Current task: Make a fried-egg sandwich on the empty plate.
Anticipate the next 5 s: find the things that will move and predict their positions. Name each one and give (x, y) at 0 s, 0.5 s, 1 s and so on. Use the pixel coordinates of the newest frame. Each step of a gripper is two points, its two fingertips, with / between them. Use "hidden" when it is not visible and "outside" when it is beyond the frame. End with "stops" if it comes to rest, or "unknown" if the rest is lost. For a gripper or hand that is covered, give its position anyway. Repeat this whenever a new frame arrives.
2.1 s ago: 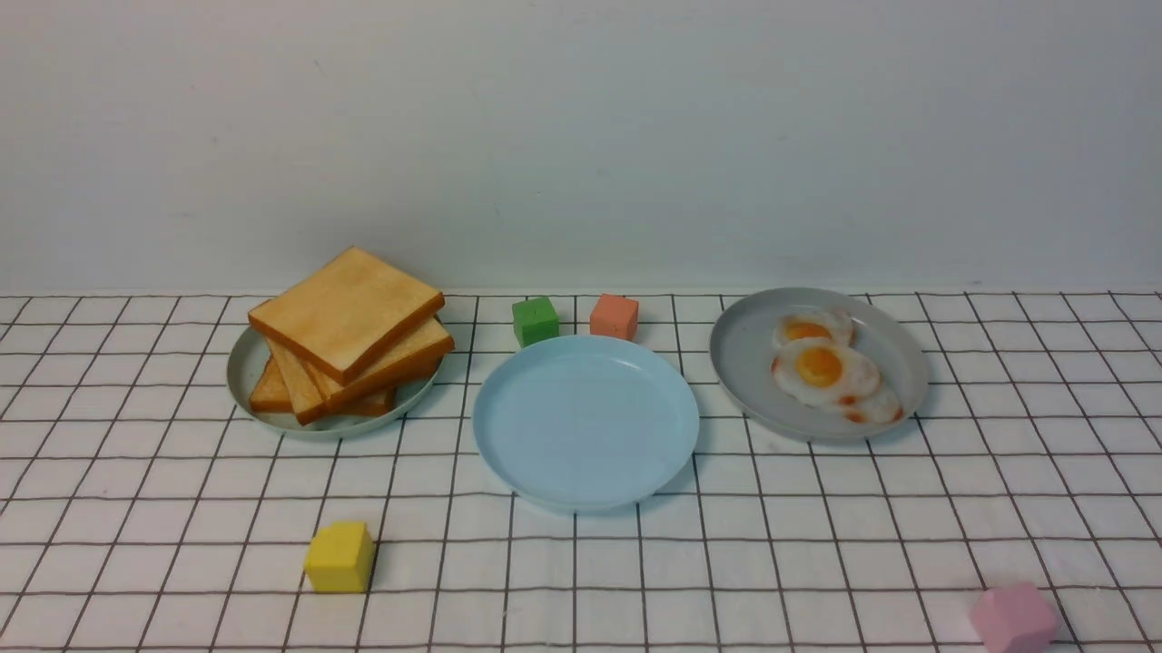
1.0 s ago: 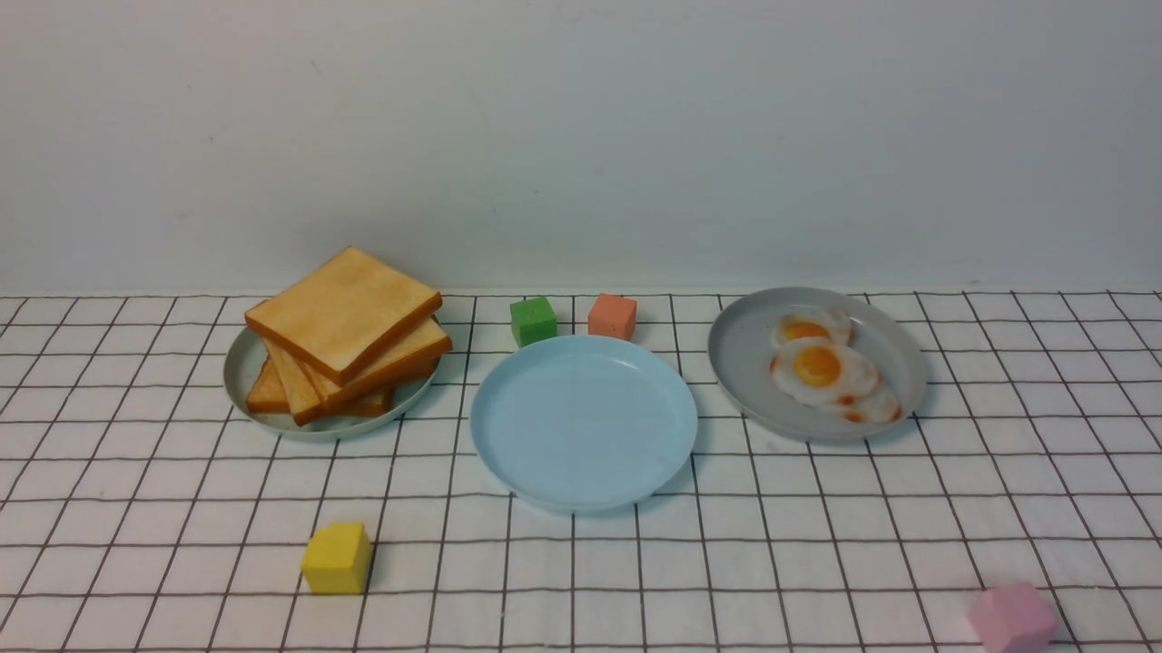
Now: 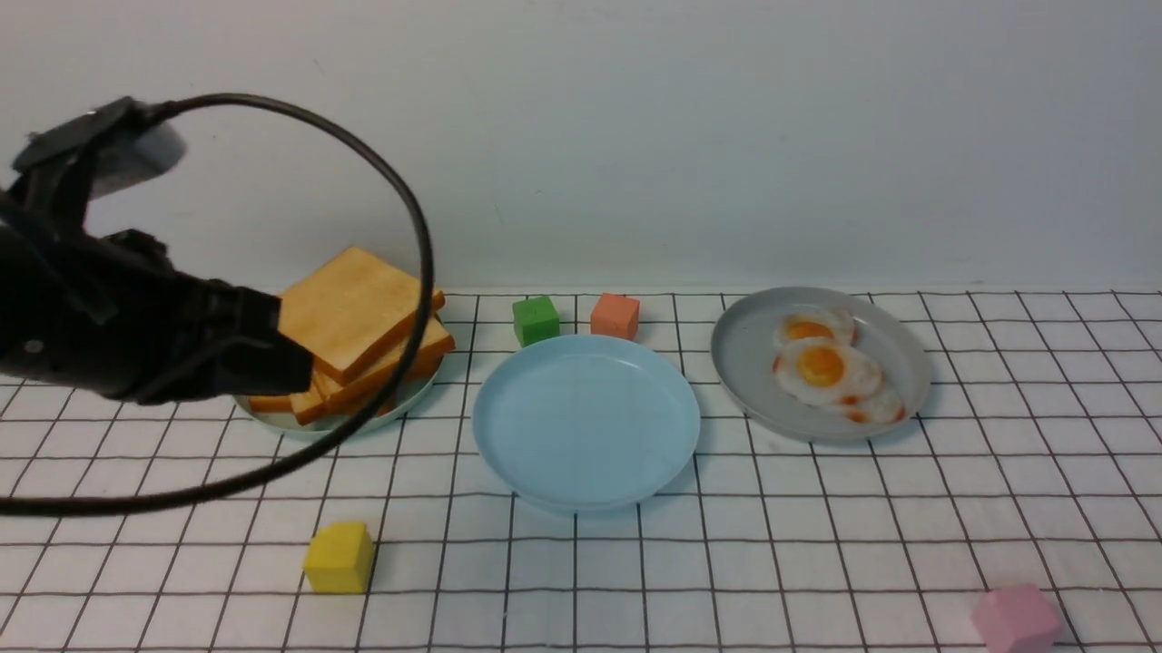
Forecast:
toast slice: (347, 312) (347, 312) (346, 315) (339, 319) (323, 324) (308, 328) (404, 356) (574, 399) (586, 434) stops
robot's left gripper: (295, 376)/(305, 375) (380, 300)/(380, 300) (399, 301)/(416, 307) (349, 305)/(396, 323) (357, 321)/(405, 336) (383, 330)/(383, 330) (445, 285)/(446, 285) (642, 389)/(642, 389) (606, 392)/(650, 424) (600, 120)/(600, 120) (354, 423)/(354, 423)
robot's right gripper: outside outside outside outside outside outside outside outside outside (1084, 400)/(1093, 396) (938, 372)/(949, 372)

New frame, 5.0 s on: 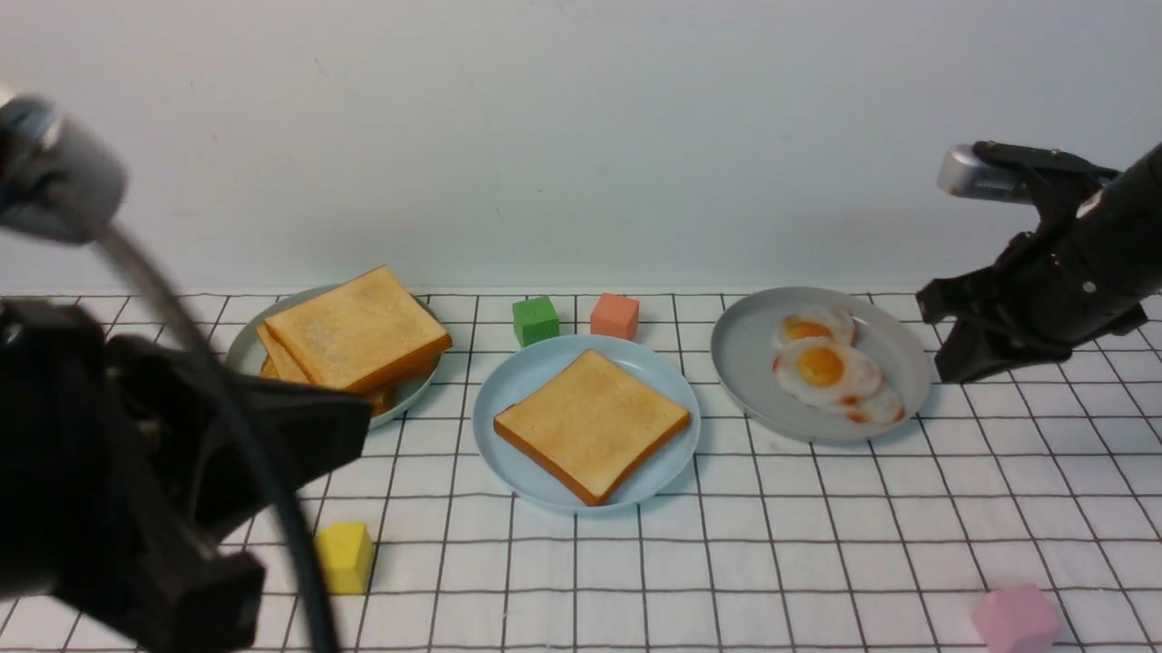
fried egg: (826, 372) (826, 372) (825, 372) (820, 372) (837, 352) (733, 352) (627, 370) (583, 386) (588, 404) (596, 415) (596, 415)
robot's left gripper: (354, 423)/(354, 423) (327, 415)/(327, 415) (327, 411)/(327, 411) (325, 406)/(325, 406) (320, 401)/(320, 402) (282, 393)/(283, 393) (235, 380)/(236, 381) (234, 380)/(235, 381) (234, 380)/(235, 381) (301, 519)/(302, 519) (314, 375)/(314, 375)
robot's right gripper: (938, 372)/(949, 372) (852, 358)/(908, 358) (817, 371)/(873, 361) (827, 374)/(858, 367) (852, 349)/(861, 348) (827, 241)/(834, 242) (589, 397)/(595, 398) (598, 365)/(604, 367) (599, 380)/(617, 387) (765, 272)/(800, 266) (954, 367)/(956, 366)

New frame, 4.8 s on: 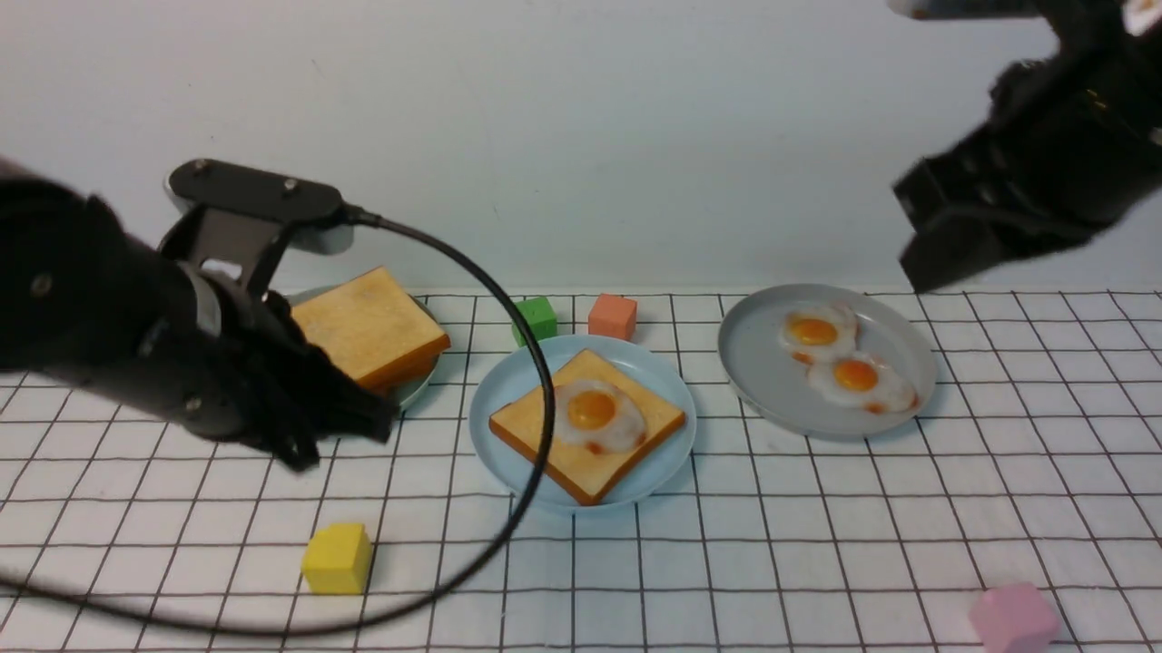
toast slice: (358, 337) (358, 337) (359, 336) (362, 333) (353, 323) (422, 323) (547, 332) (583, 365) (586, 398) stops
robot's left gripper: (318, 429)/(318, 429) (332, 356)/(349, 361) (351, 369)/(390, 395) (362, 379)/(374, 388) (360, 372)/(363, 375) (347, 352)/(347, 352) (518, 347)/(518, 347) (617, 396)/(617, 396) (609, 427)/(609, 427) (596, 423)/(619, 446) (611, 324)/(631, 333)
robot's right gripper: (905, 266)/(911, 264) (1002, 457)/(1004, 455) (995, 478)/(997, 475) (984, 483)/(988, 479) (976, 491)/(980, 486) (981, 494)/(985, 489) (1127, 454)/(1134, 449) outside outside outside outside

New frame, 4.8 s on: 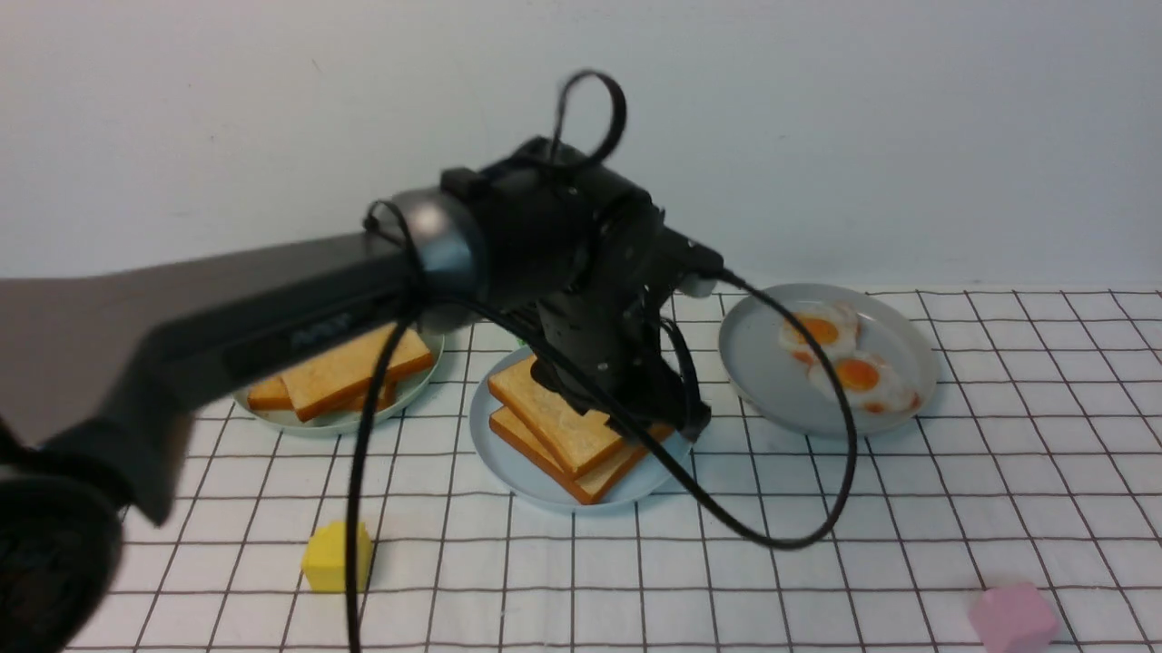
robot's left gripper: (594, 404)/(639, 433) (466, 263)/(466, 263) (86, 575)/(86, 575) outside outside outside outside outside outside outside outside

